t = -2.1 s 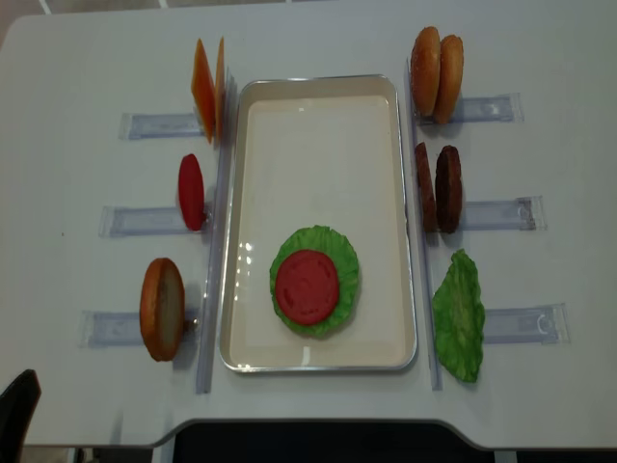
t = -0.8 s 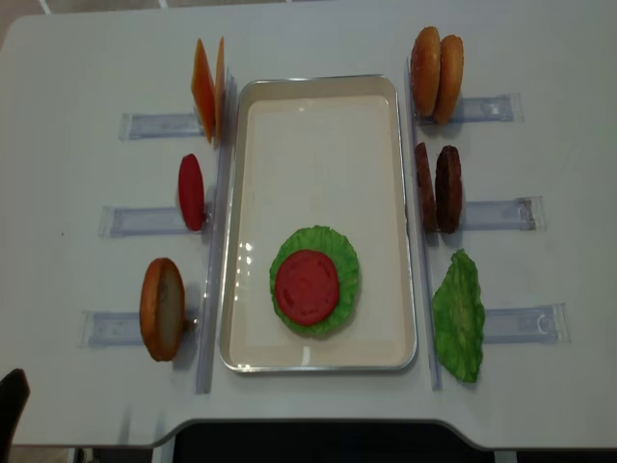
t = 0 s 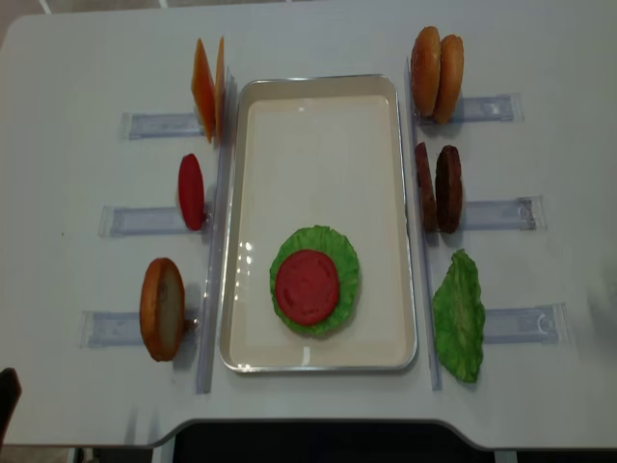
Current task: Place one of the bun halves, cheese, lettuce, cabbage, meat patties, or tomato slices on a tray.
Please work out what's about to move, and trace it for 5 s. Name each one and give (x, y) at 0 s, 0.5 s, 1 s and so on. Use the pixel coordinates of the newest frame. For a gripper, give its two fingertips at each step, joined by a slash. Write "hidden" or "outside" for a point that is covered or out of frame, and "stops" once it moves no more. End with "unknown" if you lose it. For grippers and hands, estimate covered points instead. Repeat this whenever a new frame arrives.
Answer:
right gripper: outside outside outside (573, 108)/(592, 105) (498, 123)/(534, 121) (424, 138)/(476, 136) (397, 158)/(450, 156) (388, 169)/(440, 166) (391, 178)/(442, 172) (393, 188)/(441, 180) (396, 189)/(441, 180)

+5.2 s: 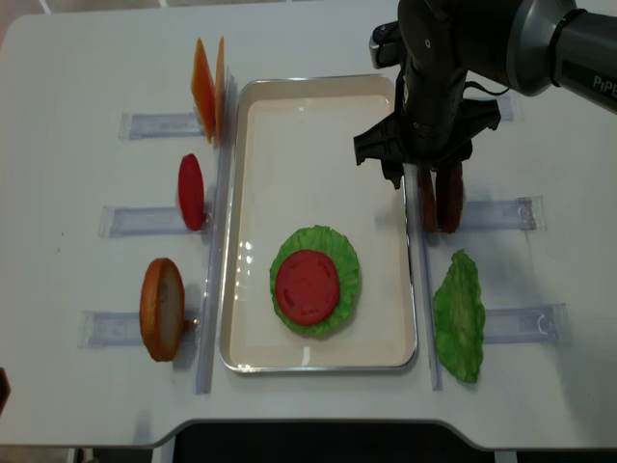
brown meat patty: (426, 187) (427, 187) (430, 191) (426, 189) (398, 174) (346, 179) (298, 215) (295, 241) (304, 260) (306, 270) (305, 272)
right gripper: (397, 189)/(441, 180) (417, 182)/(432, 178) (421, 182)/(434, 179) (419, 177)/(432, 175) (393, 160)/(406, 161) (345, 162)/(356, 165) (301, 193)/(310, 199) (300, 222)/(307, 228) (306, 242)/(313, 247) (305, 252)/(312, 257) (304, 253)/(312, 258)

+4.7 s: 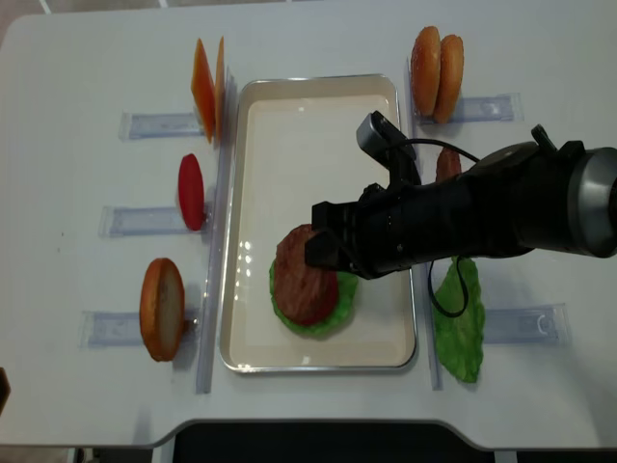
right gripper: (305, 254)/(312, 258) (304, 253)/(312, 258) (300, 248)/(318, 260) (297, 246)/(332, 264) (302, 249)/(342, 267) (304, 251)/(346, 267) (306, 236)/(349, 250) (307, 210)/(356, 221) (339, 169)/(394, 170) (394, 120)/(452, 111) (486, 66)/(548, 58)

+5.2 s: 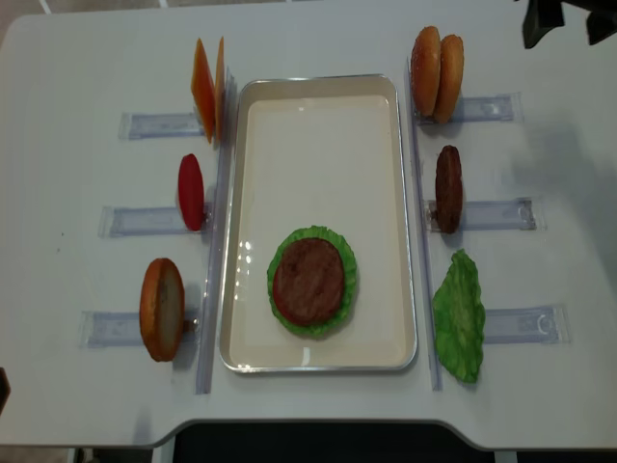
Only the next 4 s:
right gripper: (527, 47)/(591, 43) (601, 48)/(615, 48) outside outside outside outside outside outside outside

